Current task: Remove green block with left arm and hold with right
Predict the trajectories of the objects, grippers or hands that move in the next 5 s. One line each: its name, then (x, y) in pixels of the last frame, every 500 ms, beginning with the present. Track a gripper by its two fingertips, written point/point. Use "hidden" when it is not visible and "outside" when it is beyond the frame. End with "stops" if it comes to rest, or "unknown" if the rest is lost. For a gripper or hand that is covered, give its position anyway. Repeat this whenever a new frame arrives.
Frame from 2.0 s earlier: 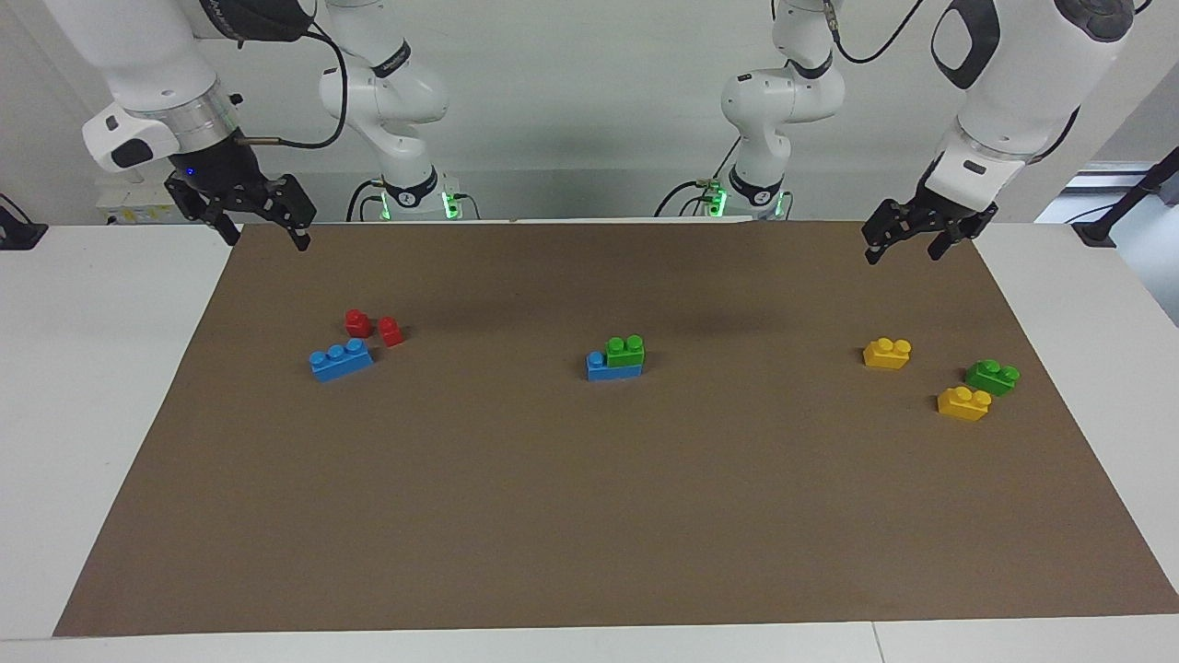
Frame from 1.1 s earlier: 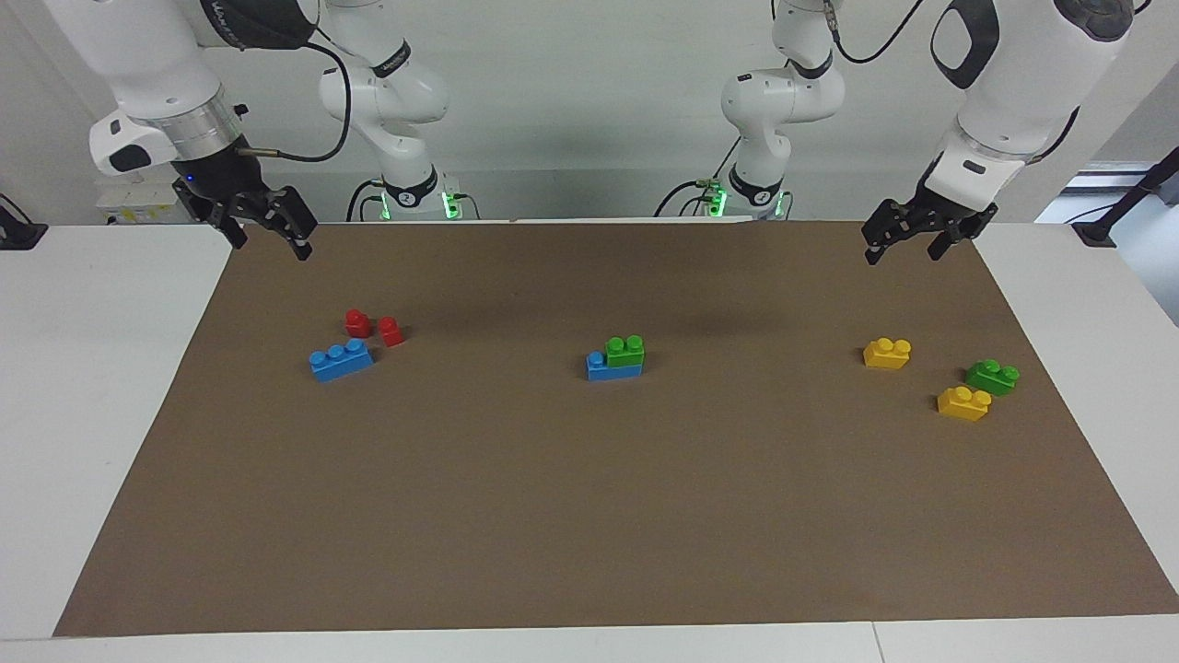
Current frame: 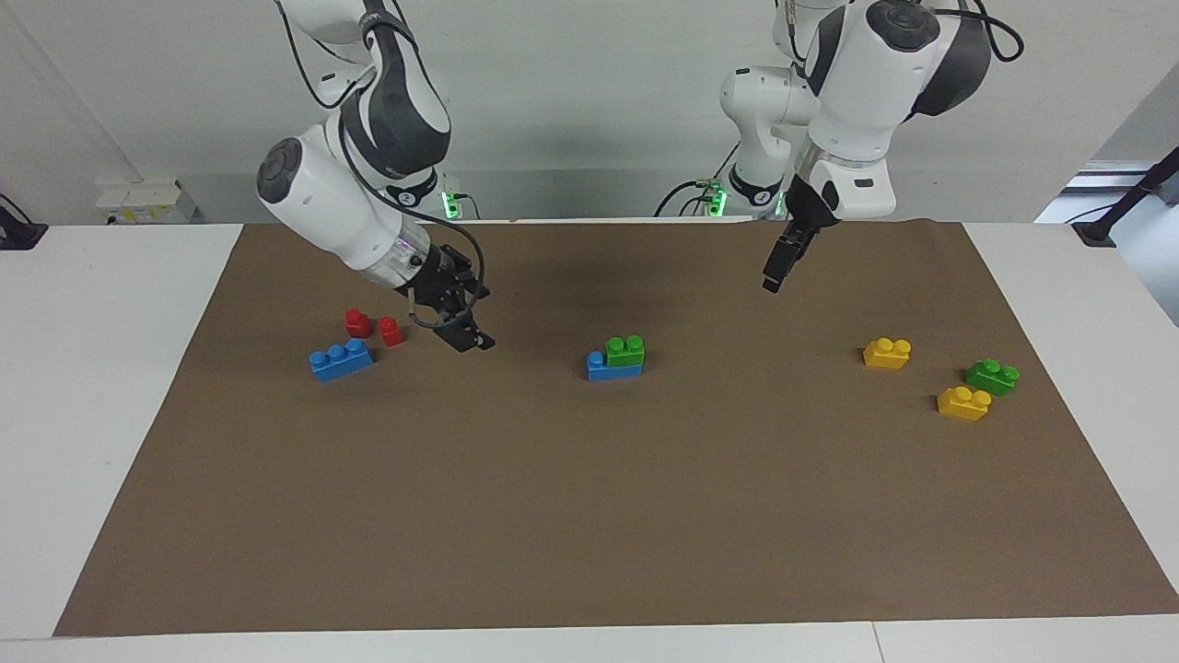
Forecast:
green block: (625, 350) (625, 350) (625, 350) (625, 350) (624, 350) (623, 354) (621, 356) (621, 357) (619, 356) (641, 338) (727, 339)
long blue block: (613, 367) (613, 367) (613, 367) (613, 367) (613, 367) (613, 370) (613, 371) (613, 372) (613, 372) (613, 372) (547, 370)
robot's left gripper: (776, 288)/(800, 255) (712, 302)/(714, 261) (664, 328)/(655, 287) (654, 350)/(637, 310) (652, 365)/(634, 326) (646, 372)/(628, 334) (641, 374)/(625, 335) (635, 371)/(623, 340) (632, 365)/(627, 351) (651, 347)/(646, 333) (739, 347)/(734, 332)
robot's right gripper: (484, 297)/(489, 343) (544, 320)/(549, 362) (570, 341)/(575, 381) (588, 353)/(593, 390) (596, 363)/(600, 387) (596, 371)/(597, 385) (595, 371)/(597, 385) (595, 371)/(597, 385) (595, 372)/(597, 386) (596, 373)/(597, 387) (537, 373)/(538, 389)

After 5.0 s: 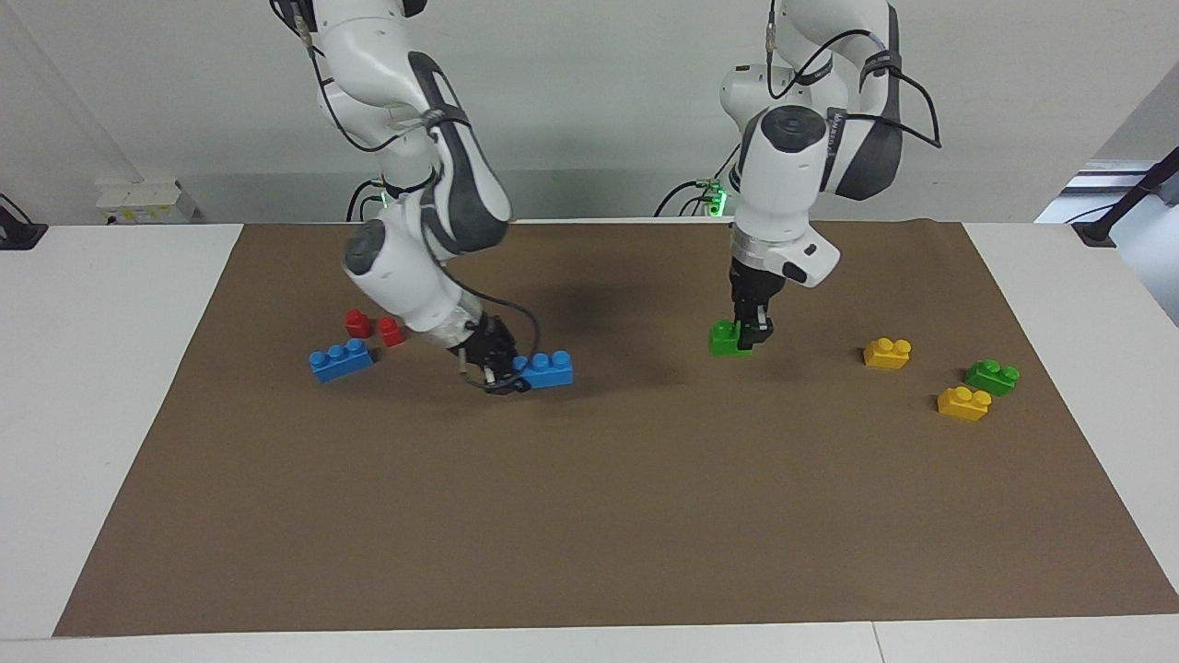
green block: (731, 339) (816, 356) (872, 376) (882, 406) (885, 424) stops
long blue block: (543, 370) (412, 376) (376, 395) (385, 403) stops
robot's left gripper: (744, 348)/(739, 333) (846, 364)/(843, 348) (888, 393)/(888, 378) (898, 425)/(898, 410) (900, 437)/(900, 421) (910, 449)/(911, 408) (923, 414)/(938, 376) (908, 350)/(951, 327) (901, 278)/(956, 266) (892, 253)/(951, 247) (885, 252)/(943, 247)
robot's right gripper: (526, 372)/(527, 388) (351, 374)/(348, 390) (368, 400)/(366, 416) (374, 405)/(372, 421) (373, 391)/(369, 430) (355, 343)/(364, 383) (313, 289)/(346, 314) (267, 263)/(330, 265) (247, 256)/(313, 258) (249, 255)/(314, 257) (257, 253)/(320, 258)

